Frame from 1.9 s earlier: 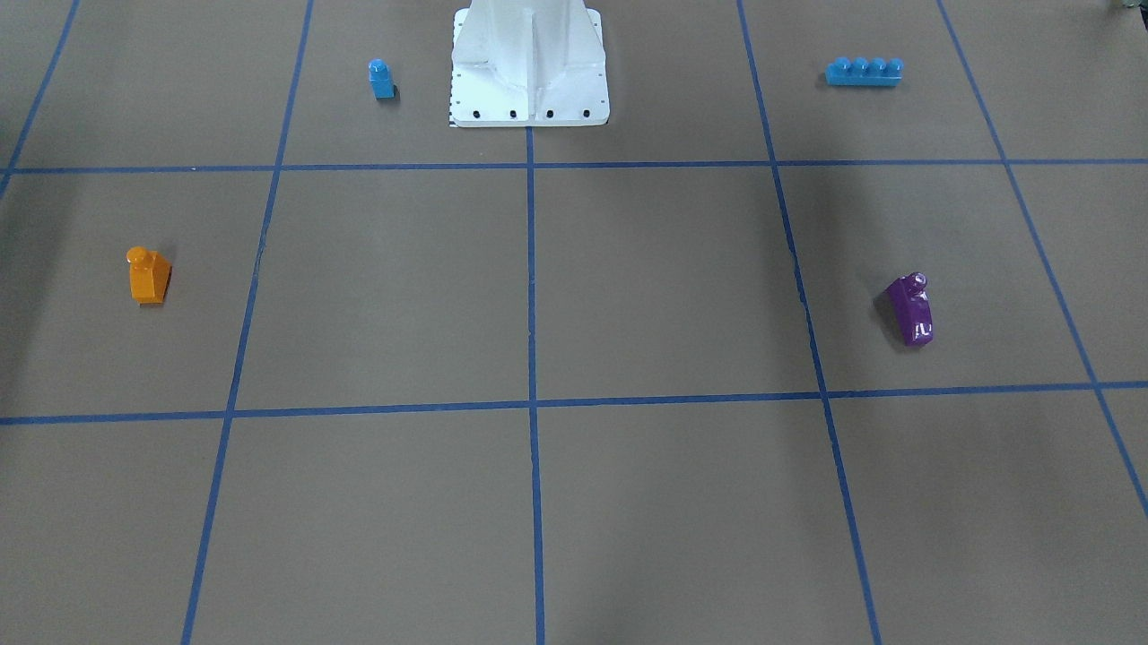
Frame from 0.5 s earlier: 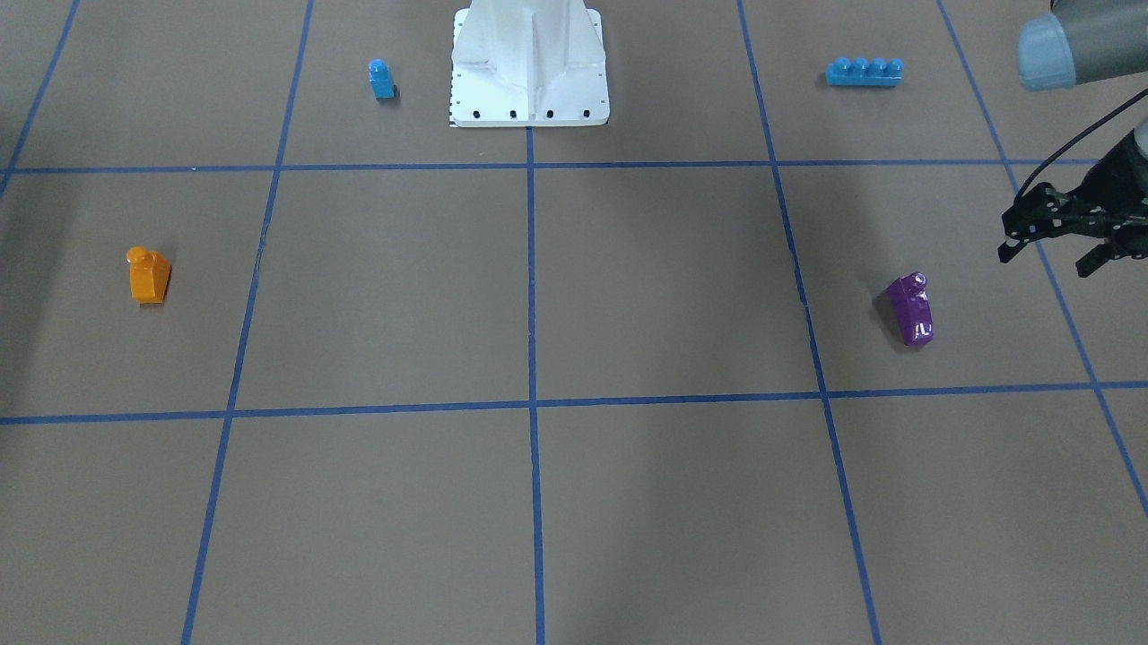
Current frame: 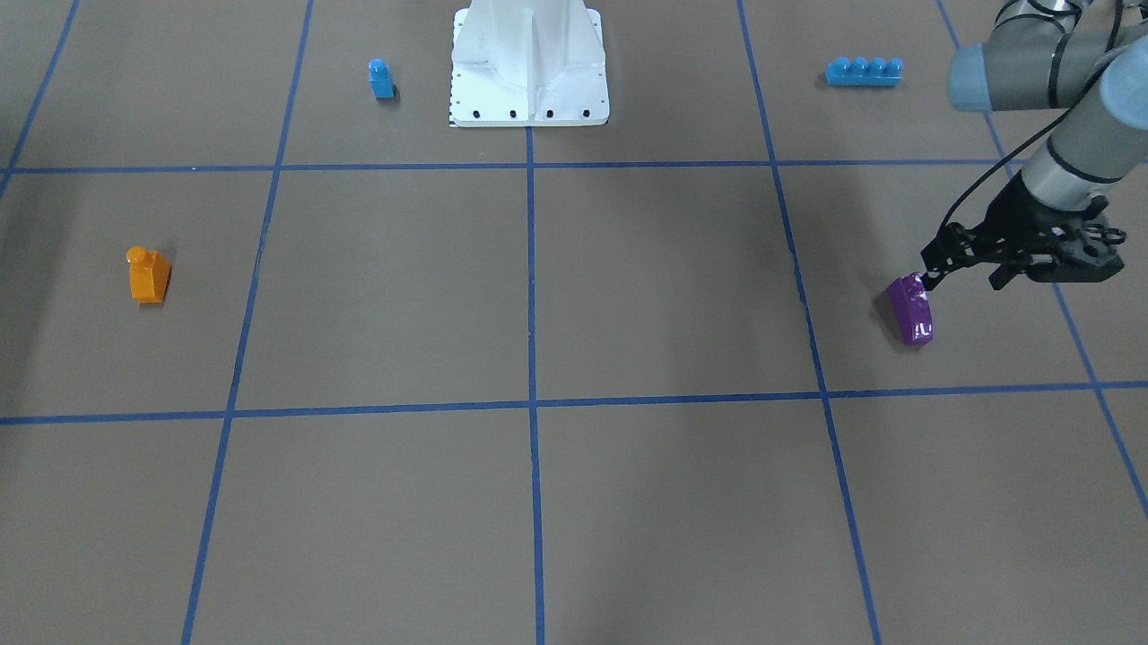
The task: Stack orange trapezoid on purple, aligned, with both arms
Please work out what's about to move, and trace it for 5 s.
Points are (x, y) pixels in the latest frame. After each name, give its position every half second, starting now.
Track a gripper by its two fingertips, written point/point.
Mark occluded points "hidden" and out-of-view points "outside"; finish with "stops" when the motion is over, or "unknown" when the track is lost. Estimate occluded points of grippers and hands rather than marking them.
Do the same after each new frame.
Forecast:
purple trapezoid block: (911, 308) (911, 308) (911, 308) (911, 308) (904, 308) (895, 308) (832, 312) (731, 317) (634, 338) (546, 364) (536, 361)
robot's left gripper: (981, 292)/(918, 293) (962, 313)/(901, 315) (950, 318)/(891, 317) (946, 311)/(888, 310) (940, 303)/(884, 302) (912, 303)/(890, 303) (847, 308)/(824, 305) (731, 315)/(709, 306) (592, 347)/(570, 337) (561, 361)/(539, 352) (550, 352)/(529, 342)

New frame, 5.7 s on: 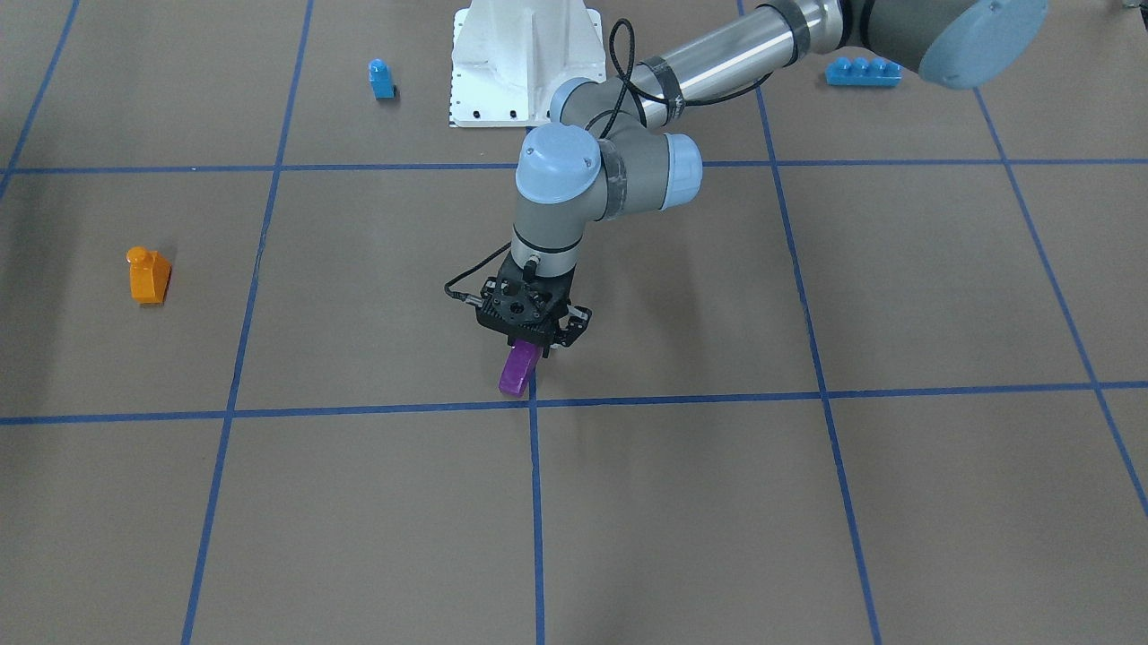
orange trapezoid block: (149, 276) (149, 276) (149, 276) (149, 276) (149, 276) (149, 276) (150, 276) (151, 276) (152, 276) (183, 290) (282, 317)
robot's left gripper: (541, 353)/(515, 344) (556, 360)/(494, 340) (577, 362)/(504, 344) (644, 348)/(564, 330) (681, 344)/(602, 327) (686, 345)/(607, 328) (690, 345)/(612, 328) (689, 344)/(611, 327) (689, 343)/(610, 326) (690, 343)/(611, 326) (712, 352)/(634, 335)
robot's right gripper: outside outside outside (71, 260)/(1, 267) (150, 260)/(86, 264) (179, 266)/(116, 270) (184, 274)/(123, 277) (181, 273)/(131, 275) (178, 274)/(141, 276) (188, 278)/(165, 280) (290, 316)/(264, 317)

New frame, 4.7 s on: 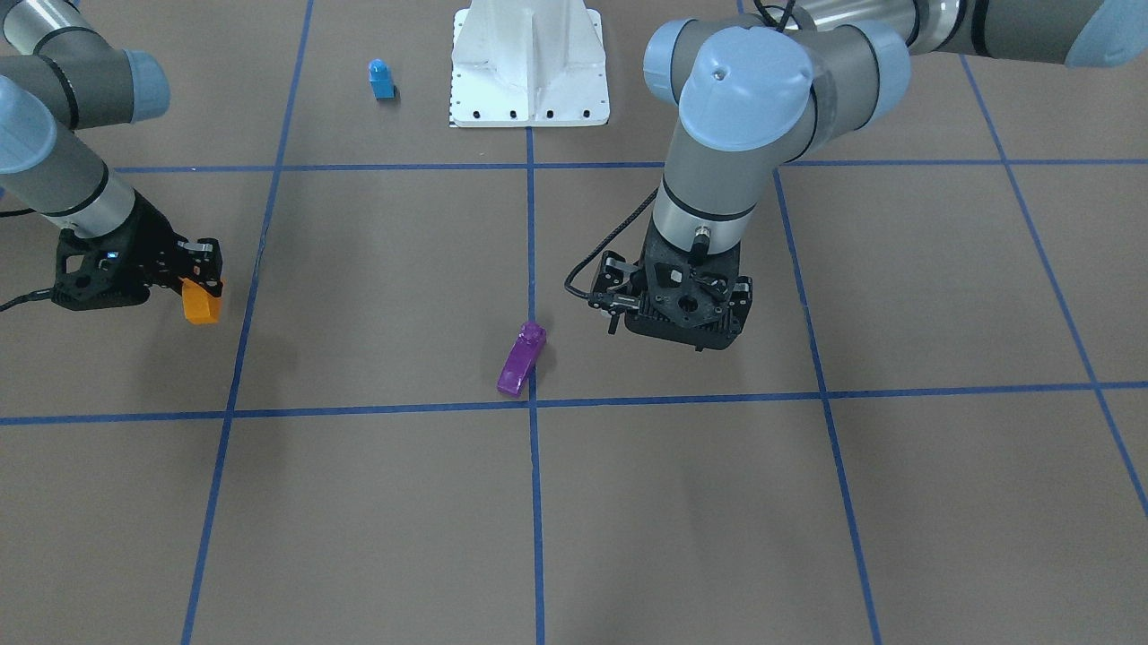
orange trapezoid block: (199, 297) (356, 335) (455, 343) (522, 337) stops
robot's left gripper: (693, 345)/(615, 328) (744, 362)/(665, 345) (895, 376)/(815, 354) (1029, 380)/(944, 353) (1043, 376)/(959, 350) stops
robot's right gripper: (221, 293)/(197, 295) (371, 337)/(343, 336) (493, 343)/(467, 336) (546, 338)/(524, 327) stops

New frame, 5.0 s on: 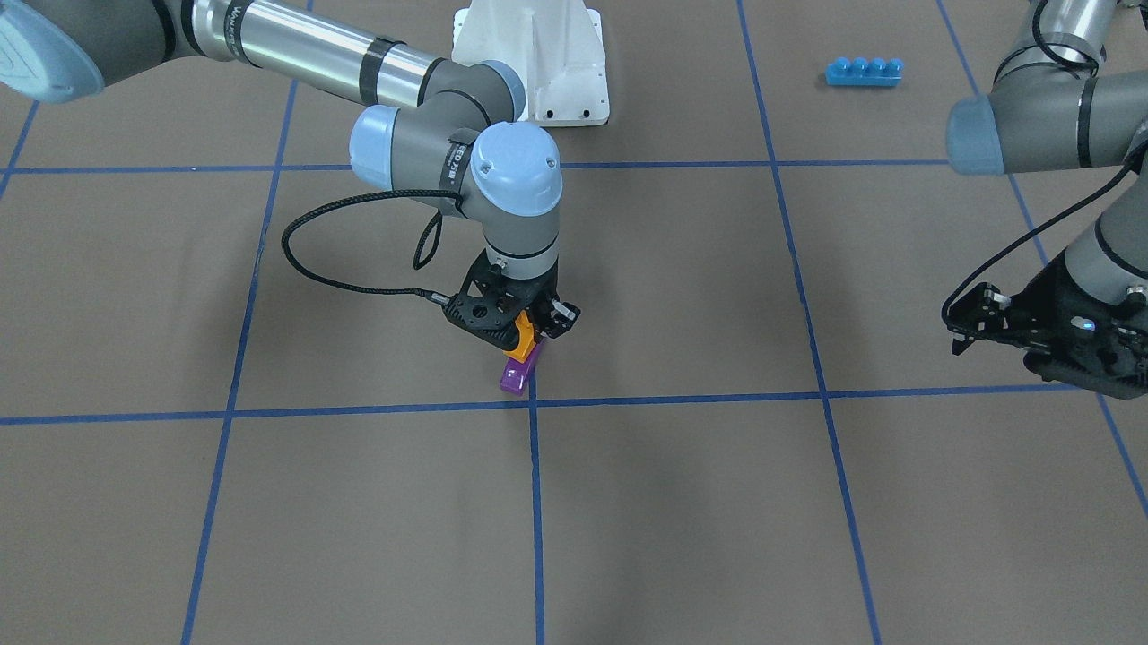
robot's left gripper: (1040, 375)/(957, 350) (1040, 376)/(957, 350) (1040, 376)/(957, 351) (1040, 376)/(957, 351) (1042, 376)/(958, 351) (1095, 365)/(1011, 337) outside/(1108, 299) outside/(1121, 275) outside outside outside
robot's right gripper: (540, 340)/(519, 330) (540, 341)/(519, 331) (540, 342)/(519, 332) (549, 344)/(513, 328) (564, 344)/(504, 318) (418, 321)/(349, 307) (84, 317)/(3, 321) outside outside outside outside

